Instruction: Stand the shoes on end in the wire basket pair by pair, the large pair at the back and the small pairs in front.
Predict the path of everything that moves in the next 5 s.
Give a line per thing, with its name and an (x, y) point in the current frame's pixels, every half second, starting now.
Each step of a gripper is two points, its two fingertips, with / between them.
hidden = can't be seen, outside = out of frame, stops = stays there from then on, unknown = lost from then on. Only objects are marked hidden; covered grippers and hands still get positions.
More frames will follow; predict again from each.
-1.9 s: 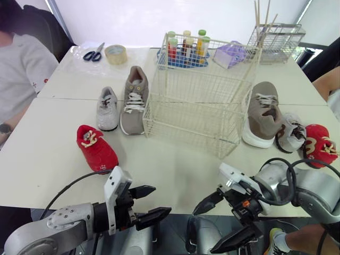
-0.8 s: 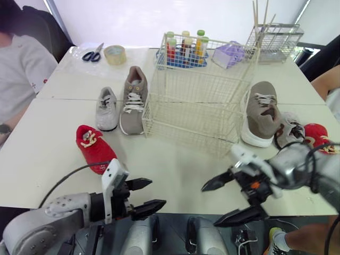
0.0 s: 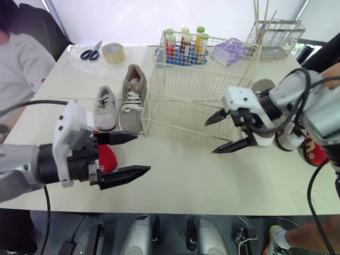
white wire basket: (198, 91) (195, 88) (198, 94) (200, 96) (201, 97) (202, 98) (201, 99) (197, 99) (194, 98) (191, 97) (189, 97)
large grey sneaker: (261, 113) (259, 112) (261, 113) (261, 113) (261, 113) (262, 114) (262, 114) (256, 110) hidden hidden (154, 1)
large grey sneaker: (132, 100) (132, 100) (133, 100) (133, 100) (134, 101) (136, 102) (136, 102) (132, 103) (129, 103) (127, 104) (125, 104)
small white sneaker: (290, 132) (288, 130) (289, 131) (289, 131) (289, 131) (289, 131) (289, 131) (283, 129) (281, 127) (279, 125) (278, 124)
left gripper: (138, 137)/(151, 167) (139, 144)/(152, 172) (140, 142)/(151, 169) (146, 139)/(157, 166) (154, 134)/(165, 160) (181, 137)/(194, 165) (184, 142)/(197, 169) (181, 143)/(194, 170) (170, 132)/(183, 158) (158, 118)/(169, 142) (70, 76)/(83, 92)
right gripper: (204, 125)/(211, 152) (210, 133)/(210, 137) (215, 138)/(215, 142) (214, 142)/(215, 150) (229, 108)/(236, 132) (274, 104)/(296, 111) (260, 118)/(284, 115) (253, 119)/(268, 114) outside outside outside

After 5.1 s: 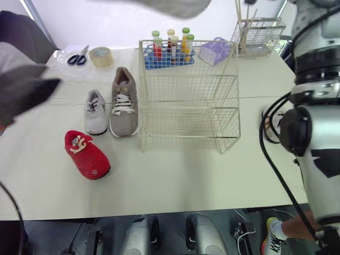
large grey sneaker: (154, 1) (96, 16) (96, 27) (100, 45) (100, 42) (96, 27) (93, 14) (102, 17) (107, 18) (112, 18) (125, 14)
left gripper: (49, 66)/(62, 80) (35, 49)/(44, 57) (40, 47)/(48, 55) (49, 48)/(54, 56) (51, 51)/(54, 54) (55, 47)/(55, 45) (60, 44)/(58, 38) (68, 51)/(66, 46) (75, 54)/(74, 49) (83, 58)/(83, 55) (99, 73)/(105, 74)
right gripper: outside (178, 0)/(176, 2) (182, 2)/(181, 10) (176, 11)/(175, 26) (198, 3)/(191, 15) (185, 17)/(177, 23) (164, 31)/(156, 30) (157, 14)/(149, 11) (156, 10)/(149, 6) (159, 9)/(153, 6) (170, 0)/(163, 0)

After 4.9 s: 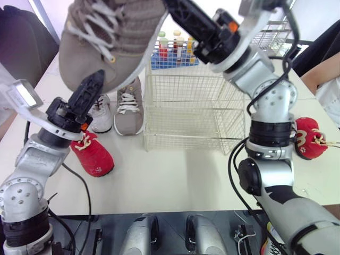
white wire basket: (194, 97) (194, 97) (192, 96) (190, 96) (188, 96) (190, 96) (193, 96) (195, 96) (195, 96) (197, 96) (204, 96)
large grey sneaker: (120, 16) (148, 6) (218, 3) (218, 15) (219, 27) (212, 38) (204, 48) (197, 56) (196, 56) (205, 54) (237, 46)
small white sneaker: (282, 126) (282, 126) (280, 123) (278, 123) (276, 122) (278, 123) (280, 125) stops
left gripper: (99, 70)/(103, 70) (102, 88)/(113, 88) (105, 101)/(120, 123) (106, 102)/(121, 121) (107, 102)/(122, 119) (113, 99)/(128, 115) (120, 96)/(134, 109) (126, 92)/(140, 104) (131, 92)/(144, 103) (133, 94)/(146, 105) (136, 93)/(149, 103)
right gripper: (164, 0)/(157, 0) (194, 0)/(186, 0) (247, 0)/(236, 0) (243, 7)/(234, 18) (240, 14)/(232, 36) (232, 17)/(219, 41) (224, 20)/(203, 43) (216, 25)/(191, 45) (211, 36)/(191, 49) (214, 41)/(205, 49) (247, 35)/(239, 42)

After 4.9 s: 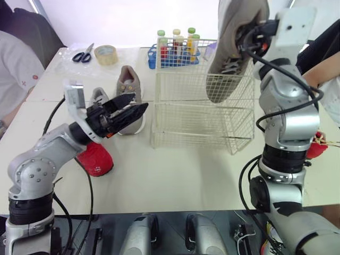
white wire basket: (204, 96) (206, 96) (206, 96) (206, 96) (207, 96) (207, 96) (209, 97) (211, 96) (214, 96) stops
large grey sneaker: (237, 43) (236, 58) (231, 61) (228, 62) (229, 62) (229, 62) (231, 63) (233, 56) (240, 53) (245, 54) (243, 57)
left gripper: (136, 94)/(149, 104) (137, 92)/(149, 101) (127, 94)/(139, 101) (120, 94)/(131, 100) (121, 91)/(135, 100) (128, 88)/(145, 101) (153, 91)/(170, 108) (158, 91)/(176, 108) (159, 91)/(178, 108) (160, 91)/(178, 107) (159, 92)/(175, 106)
right gripper: (246, 32)/(238, 39) (251, 48)/(242, 55) (279, 35)/(255, 56) (299, 28)/(264, 58) (287, 45)/(258, 69) (280, 55)/(254, 70) (272, 54)/(244, 60) (263, 47)/(251, 52) (260, 45)/(252, 51) (262, 47)/(252, 50) (283, 46)/(260, 54)

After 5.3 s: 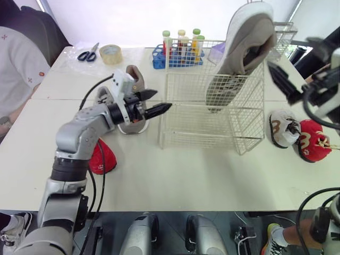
white wire basket: (214, 96) (217, 96) (218, 96) (219, 96) (220, 96) stops
large grey sneaker: (242, 57) (245, 57) (247, 57) (247, 57) (248, 57) (250, 57) (251, 58) (250, 59) (250, 60) (250, 62) (249, 64)
large grey sneaker: (133, 100) (134, 100) (135, 100) (137, 98) (131, 63) (150, 11) (202, 11) (210, 24) (216, 37) (215, 49) (212, 58)
small white sneaker: (285, 129) (288, 130) (289, 130) (290, 130) (290, 130) stops
left gripper: (158, 91)/(173, 104) (111, 73)/(124, 76) (119, 84)/(123, 86) (136, 93)/(138, 97) (125, 54)/(127, 57) (139, 0)/(145, 2) (185, 6)/(193, 8) (189, 21)/(198, 29) (186, 36)/(198, 49) (157, 50)/(177, 63) (153, 85)/(175, 101)
right gripper: (307, 39)/(267, 62) (253, 53)/(242, 86) (199, 81)/(203, 121) (202, 87)/(203, 123) (211, 81)/(208, 115) (238, 75)/(228, 106) (265, 78)/(248, 107) (262, 78)/(245, 107) (261, 79)/(245, 107) (270, 81)/(254, 103) (291, 101)/(271, 114)

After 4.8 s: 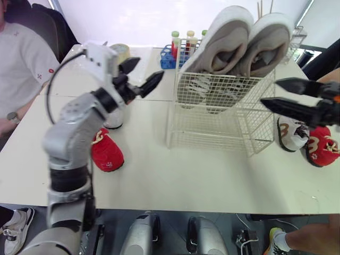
white wire basket: (223, 97) (220, 98) (220, 99) (218, 99) (216, 98) (212, 98) stops
large grey sneaker: (251, 63) (246, 64) (246, 64) (244, 63) (241, 62) (238, 61) stops
large grey sneaker: (214, 57) (209, 59) (210, 59) (206, 59) (203, 59) (200, 58) stops
small white sneaker: (293, 132) (291, 131) (292, 131) (302, 112) (312, 93) hidden (162, 41) (153, 66) (147, 75) (121, 45) (117, 19)
left gripper: (140, 58)/(164, 71) (171, 125)/(192, 147) (182, 150)/(203, 174) (175, 145)/(195, 167) (168, 139)/(187, 160) (113, 116)/(130, 126) (80, 97)/(86, 106) (99, 81)/(108, 87) (108, 75)/(118, 80) (90, 58)/(96, 61) (90, 40)/(93, 37)
right gripper: (275, 82)/(260, 100) (315, 130)/(289, 134) (303, 146)/(275, 145) (312, 119)/(288, 123) (321, 93)/(300, 100) outside (183, 29)/(171, 72) (182, 43)/(173, 89) (180, 42)/(175, 95) (219, 4)/(203, 30) (180, 22)/(175, 16)

